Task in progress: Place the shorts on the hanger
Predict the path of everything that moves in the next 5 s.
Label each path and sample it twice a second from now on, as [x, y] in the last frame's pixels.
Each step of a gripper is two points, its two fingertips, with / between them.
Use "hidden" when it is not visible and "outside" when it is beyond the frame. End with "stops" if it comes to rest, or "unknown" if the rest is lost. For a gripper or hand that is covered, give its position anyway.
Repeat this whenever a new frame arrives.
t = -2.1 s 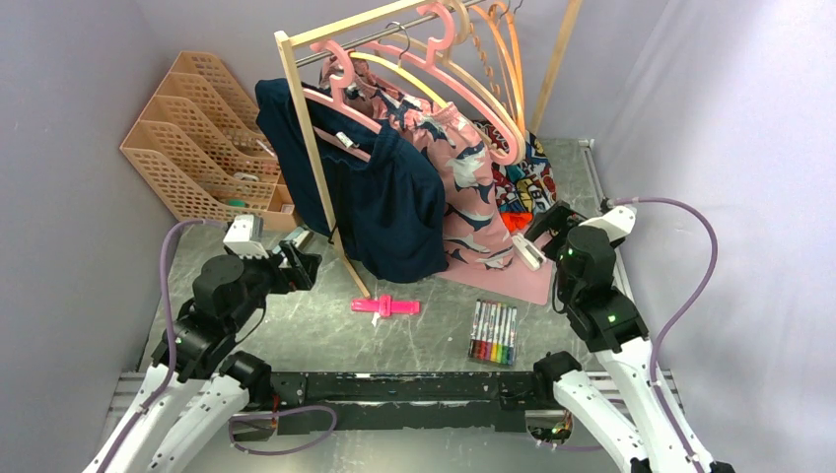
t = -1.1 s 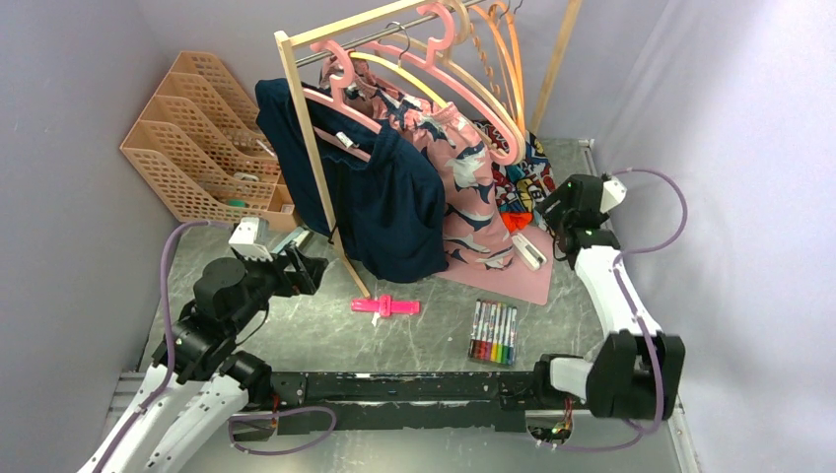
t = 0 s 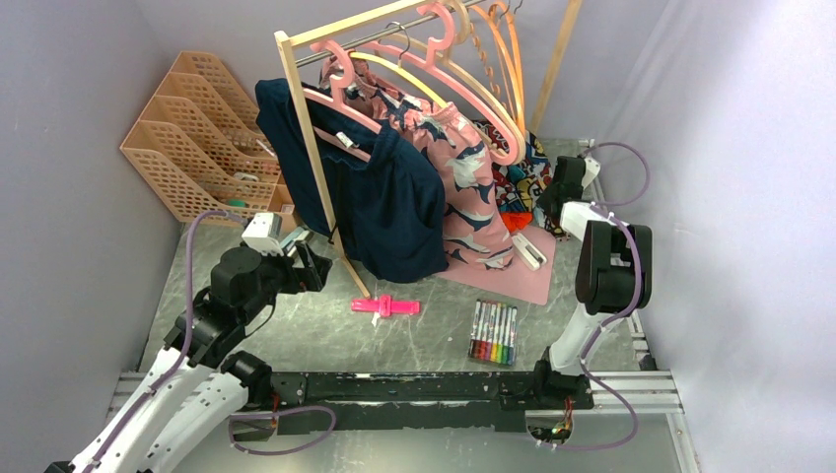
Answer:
colorful comic-print shorts: [525, 178] [527, 179] [532, 173] [551, 147] [569, 122] [594, 189] [579, 273] [505, 284] [441, 270] [438, 310] [419, 314]
robot's left gripper: [295, 260]/[330, 262] [294, 259]/[329, 261] [296, 260]/[331, 263] [295, 259]/[330, 262] [286, 256]/[322, 258] [270, 256]/[306, 254] [263, 256]/[299, 253] [257, 256]/[293, 251] [286, 256]/[319, 263] [330, 270]/[352, 288] [326, 272]/[348, 292]
robot's right gripper: [546, 200]/[552, 204] [540, 180]/[560, 193] [529, 190]/[544, 198] [549, 165]/[549, 165] [607, 55]/[607, 55] [664, 56]/[664, 56] [701, 106]/[701, 106] [513, 106]/[513, 106] [450, 194]/[450, 194] [403, 252]/[403, 252] [353, 259]/[353, 259]

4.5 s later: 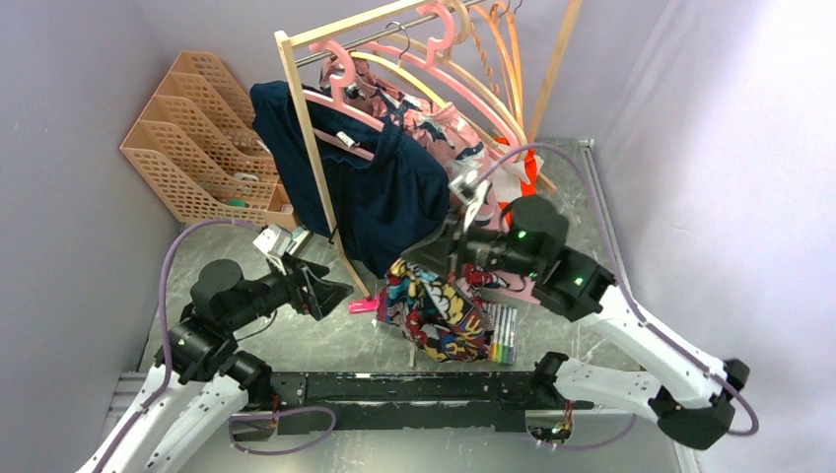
colorful comic-print shorts: [438, 311] [419, 314] [400, 317] [396, 322] [383, 312] [370, 307] stops
robot's left gripper: [330, 270]/[352, 288] [326, 272]/[348, 292] [329, 279]/[347, 299] [335, 282]/[339, 287] [310, 268]/[310, 268] [281, 268]/[282, 267] [281, 265]/[282, 265] [291, 272]/[296, 270] [278, 260]/[305, 259] [326, 276]/[344, 284] [353, 300]/[378, 317]
robot's right gripper: [402, 254]/[402, 254] [353, 258]/[353, 258] [323, 237]/[323, 237] [310, 247]/[310, 247] [353, 275]/[380, 249] [391, 354]/[413, 333] [418, 337]/[451, 328] [432, 353]/[446, 351] [407, 320]/[407, 320] [413, 286]/[413, 286] [428, 272]/[428, 272]

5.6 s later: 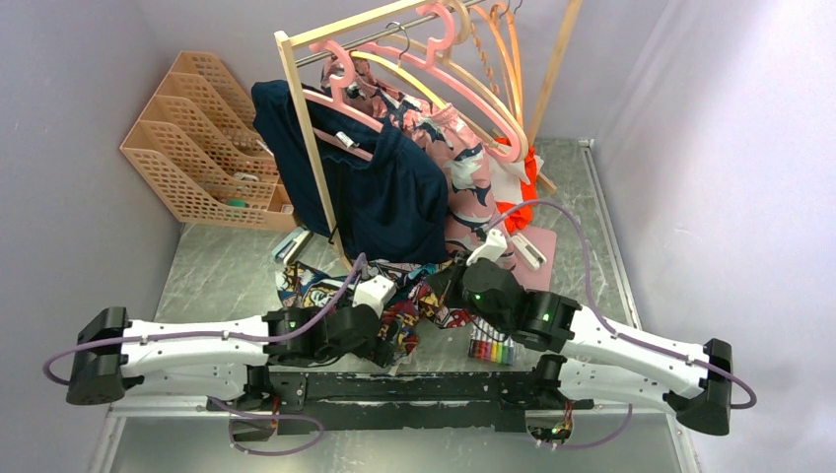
colorful comic-print shorts: [372, 307] [372, 307] [375, 306] [379, 303] [379, 305] [373, 306] [366, 307] [367, 305] [369, 303] [366, 298] [344, 280]
robot's left gripper: [364, 324]/[396, 345] [367, 327]/[401, 344] [367, 338]/[400, 354] [359, 321]/[360, 321] [319, 287]/[320, 287] [333, 273]/[334, 273] [319, 279]/[320, 279] [315, 278]/[316, 278] [313, 276]/[314, 275] [312, 275]/[313, 275] [277, 243]/[279, 244]
robot's right gripper: [429, 277]/[429, 277] [420, 284]/[420, 284] [419, 283]/[419, 283] [430, 286]/[430, 286] [424, 314]/[442, 312] [418, 315]/[438, 308] [386, 324]/[403, 313] [367, 354]/[385, 340] [364, 361]/[390, 343] [390, 339]/[390, 339] [394, 291]/[394, 291]

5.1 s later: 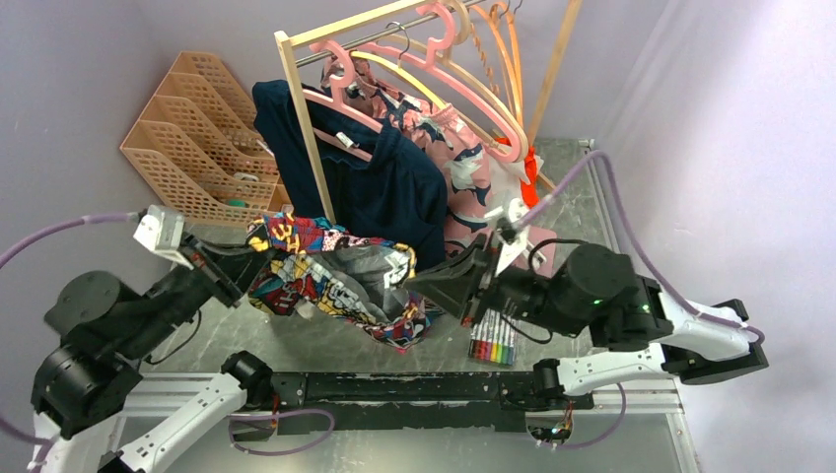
colorful comic-print shorts: [341, 277] [359, 310] [361, 322] [361, 323] [361, 323] [361, 323] [361, 323] [361, 323] [361, 323] [361, 323] [363, 272]
robot's left gripper: [273, 246]/[274, 247] [319, 274]/[320, 274] [334, 289]/[335, 289] [334, 287]/[335, 286] [331, 286]/[332, 286] [330, 287]/[331, 287] [315, 280]/[344, 279] [327, 286]/[360, 292] [346, 267]/[377, 280] [359, 275]/[371, 280] [324, 219]/[325, 219]
robot's right gripper: [403, 280]/[403, 280] [427, 255]/[427, 255] [412, 283]/[431, 278] [416, 334]/[444, 326] [421, 315]/[448, 314] [431, 315]/[446, 315] [451, 298]/[451, 298] [451, 299]/[451, 299] [447, 302]/[447, 302] [442, 301]/[442, 301] [439, 261]/[439, 261]

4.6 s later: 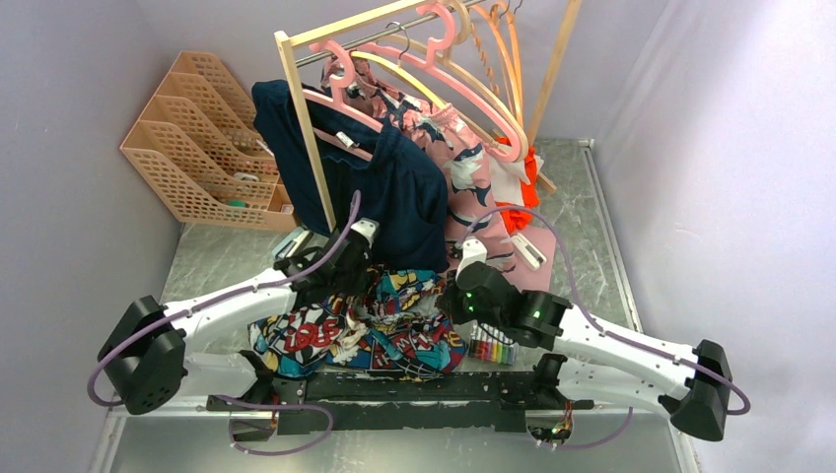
colorful comic-print shorts: [361, 323] [363, 258] [376, 287] [378, 301] [380, 314] [381, 327] stops
robot's left gripper: [360, 279]/[361, 280] [280, 204]/[280, 204] [318, 253]/[318, 253] [339, 304]/[341, 304] [346, 318]/[361, 321] [344, 289]/[373, 305] [348, 287]/[374, 311] [354, 289]/[376, 315] [366, 286]/[383, 315] [374, 290]/[388, 317] [379, 303]/[380, 304]
robot's right gripper: [440, 302]/[440, 302] [457, 233]/[457, 233] [458, 236]/[458, 236] [463, 291]/[463, 291] [466, 291]/[466, 291] [467, 291]/[467, 291] [470, 291]/[470, 291] [470, 295]/[470, 295] stops

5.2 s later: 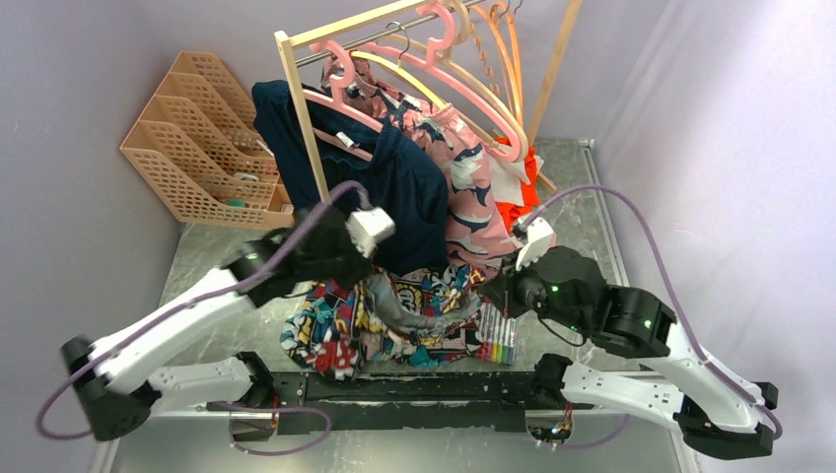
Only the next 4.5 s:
colorful comic-print shorts: [385, 319] [367, 254] [370, 285] [383, 255] [387, 258] [389, 281] [390, 304] [393, 317] [395, 328] [398, 338]
robot's left gripper: [372, 271]/[373, 272] [219, 215]/[219, 216] [228, 227]/[228, 228] [183, 194]/[184, 195] [235, 225]/[236, 226] [275, 228]/[276, 229] [326, 228]/[326, 228] [330, 254]/[331, 254] [334, 291]/[335, 291] [338, 303]/[343, 303]
robot's right gripper: [481, 286]/[481, 286] [516, 228]/[516, 228] [507, 194]/[507, 194] [527, 167]/[527, 167] [503, 204]/[503, 204] [463, 208]/[463, 208] [469, 215]/[469, 215] [459, 256]/[459, 256] [458, 286]/[458, 286] [457, 298]/[457, 298]

